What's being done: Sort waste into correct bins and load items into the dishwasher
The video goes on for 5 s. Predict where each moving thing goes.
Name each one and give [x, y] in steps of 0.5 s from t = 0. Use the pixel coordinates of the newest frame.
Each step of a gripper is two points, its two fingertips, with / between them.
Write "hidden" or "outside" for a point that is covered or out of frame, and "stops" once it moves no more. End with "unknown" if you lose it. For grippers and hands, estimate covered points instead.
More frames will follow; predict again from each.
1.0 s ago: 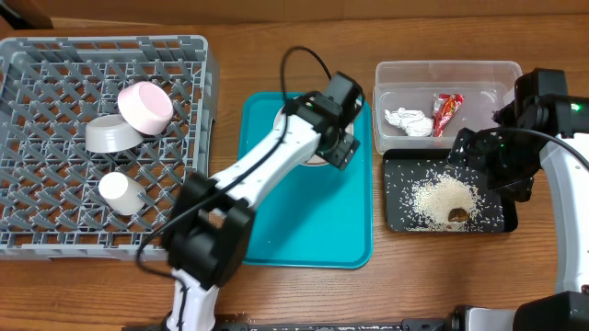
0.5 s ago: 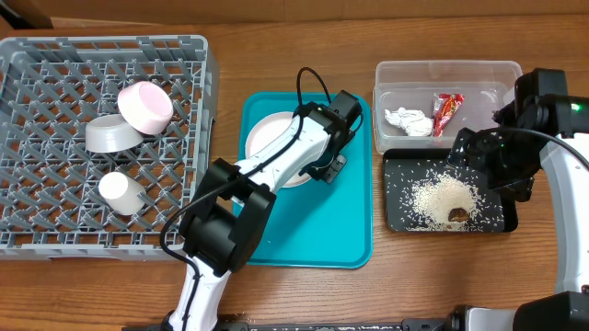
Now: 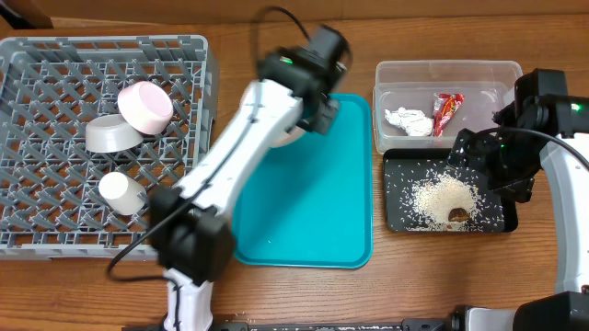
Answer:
pale pink plate: [276, 110] [191, 90] [191, 108] [191, 110] [190, 127] stops
robot's left gripper: [309, 118]/[310, 118] [203, 83]/[203, 83] [144, 108]/[179, 93] [160, 165]/[210, 157] [142, 204]/[200, 201] [146, 234]/[203, 231] [147, 235]/[203, 232] [147, 235]/[203, 232] [146, 235]/[203, 232] [162, 196]/[212, 196] [171, 194]/[219, 195]
robot's right gripper: [445, 169]/[492, 191] [445, 169]/[492, 191] [419, 129]/[463, 142] [411, 135]/[459, 142] [442, 201]/[495, 207] [445, 204]/[499, 211] [442, 179]/[494, 176] [426, 187]/[473, 186] stops

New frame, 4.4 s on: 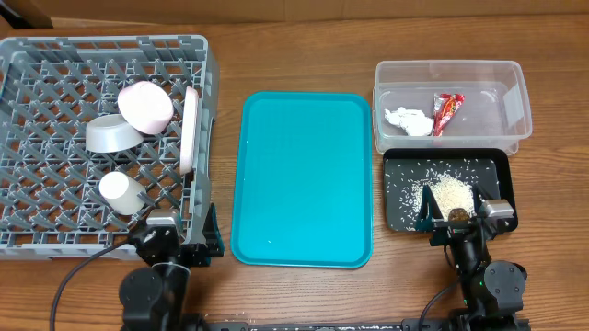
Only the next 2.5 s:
robot's left gripper: [161, 205]/[212, 204] [171, 194]/[219, 195] stops

